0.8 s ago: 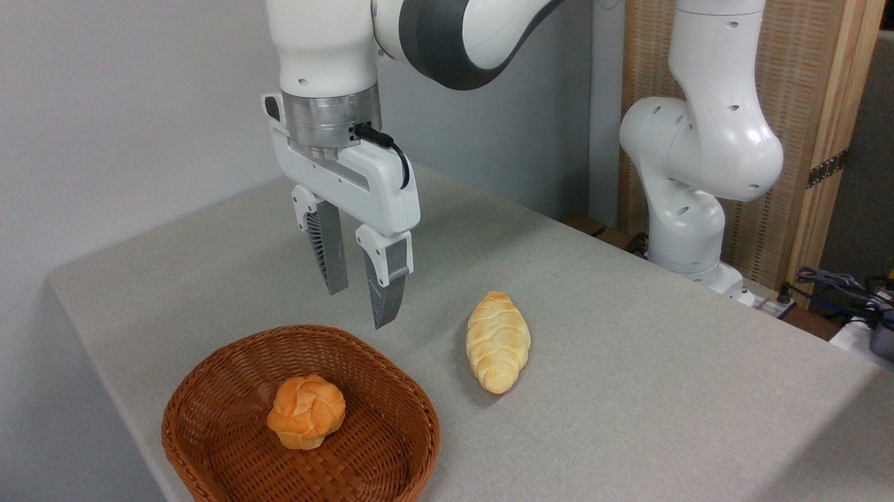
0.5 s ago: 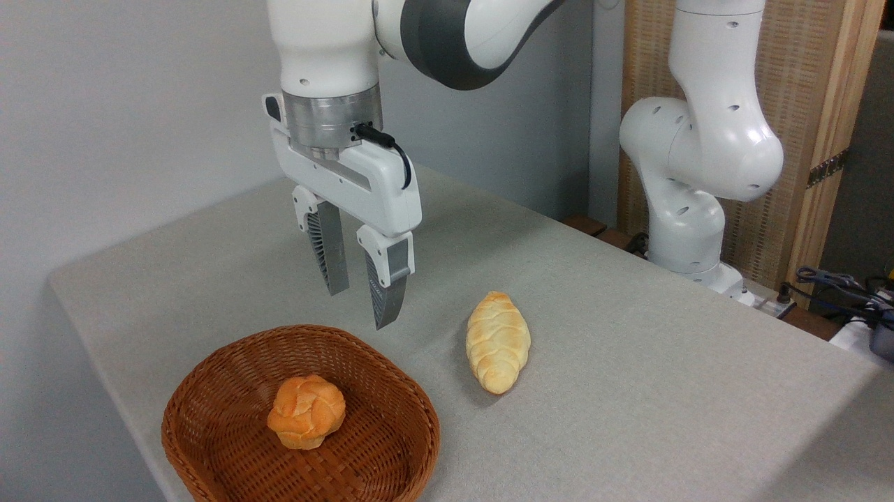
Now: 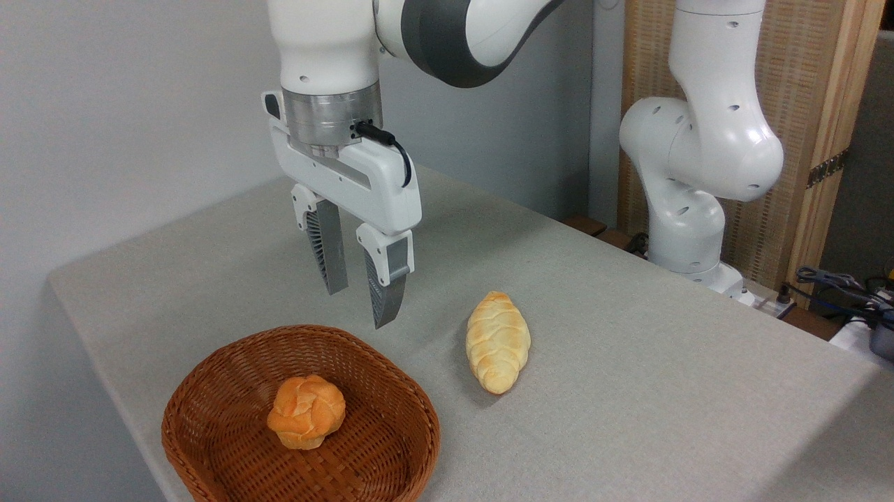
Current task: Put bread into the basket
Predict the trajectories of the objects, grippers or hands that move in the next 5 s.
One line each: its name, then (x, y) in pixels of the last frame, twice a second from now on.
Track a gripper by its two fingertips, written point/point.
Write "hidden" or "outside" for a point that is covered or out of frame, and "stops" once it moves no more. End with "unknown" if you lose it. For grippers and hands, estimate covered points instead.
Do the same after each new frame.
long pale yellow bread: (497, 342) (497, 342) (497, 342) (500, 344) (501, 345) (501, 344) (501, 345) (499, 345) (493, 341) (455, 320) (359, 319)
robot gripper: (338, 290)/(384, 325) (358, 290)/(404, 324) (417, 308)/(467, 339) (460, 326)/(512, 354) (468, 330)/(520, 358) (470, 332)/(524, 359) (471, 338)/(522, 362) (472, 340)/(512, 359) (472, 337)/(499, 351) (435, 317)/(460, 330) (339, 311)/(366, 326)

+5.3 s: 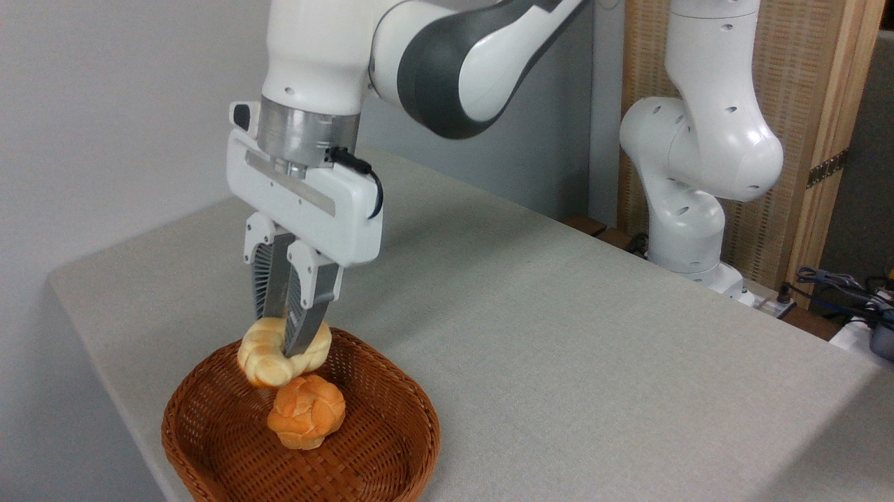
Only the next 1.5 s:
long pale yellow bread: (284, 350) (278, 413) stops
robot gripper: (268, 339)/(293, 356) (256, 342)/(293, 371) (289, 307)/(341, 344) (332, 294)/(386, 328)

